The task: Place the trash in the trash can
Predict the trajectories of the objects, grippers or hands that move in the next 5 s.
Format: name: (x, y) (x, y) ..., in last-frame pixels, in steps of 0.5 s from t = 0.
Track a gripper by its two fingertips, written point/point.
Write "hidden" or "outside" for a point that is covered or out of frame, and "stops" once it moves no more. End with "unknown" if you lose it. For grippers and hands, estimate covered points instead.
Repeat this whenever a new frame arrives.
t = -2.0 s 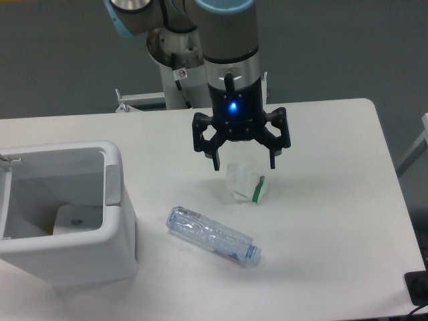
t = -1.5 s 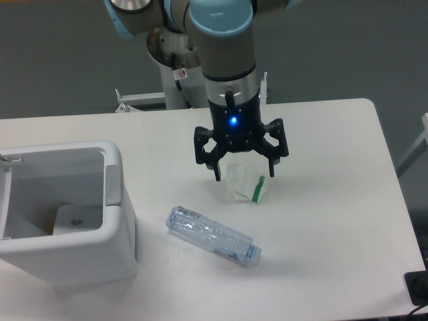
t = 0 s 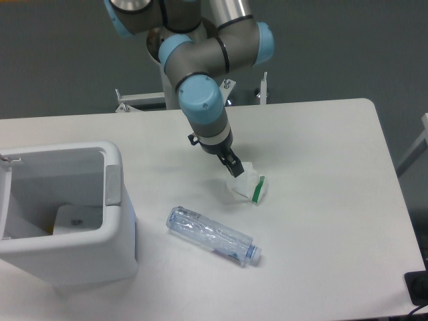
white wrapper with green stripe: (246, 183) (246, 183) (246, 183) (242, 180) (227, 175) (195, 169) (80, 174) (69, 199) (80, 220) stops
gripper: (218, 172)/(199, 147) (227, 179)/(208, 155) (220, 172)/(217, 169) (219, 168)/(219, 168) (210, 157)/(210, 157) (168, 130)/(168, 130) (45, 127)/(45, 127) (63, 164)/(5, 138) (167, 187)/(118, 184) (223, 214)/(192, 237) (235, 227)/(212, 255)

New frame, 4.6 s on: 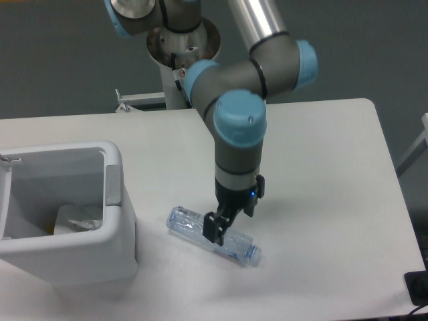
clear plastic bottle: (213, 236) (213, 236) (213, 236) (213, 236) (213, 235) (214, 234) (225, 240) (183, 227) (141, 213) (100, 204) (60, 210)
gripper: (231, 216)/(203, 242) (237, 230)/(215, 258) (235, 235)/(214, 263) (231, 238)/(210, 265) (229, 241)/(212, 263) (228, 243)/(214, 262) (241, 251)/(225, 272) (268, 237)/(249, 260) (233, 207)/(201, 220) (84, 228)/(35, 227) (65, 228)/outside

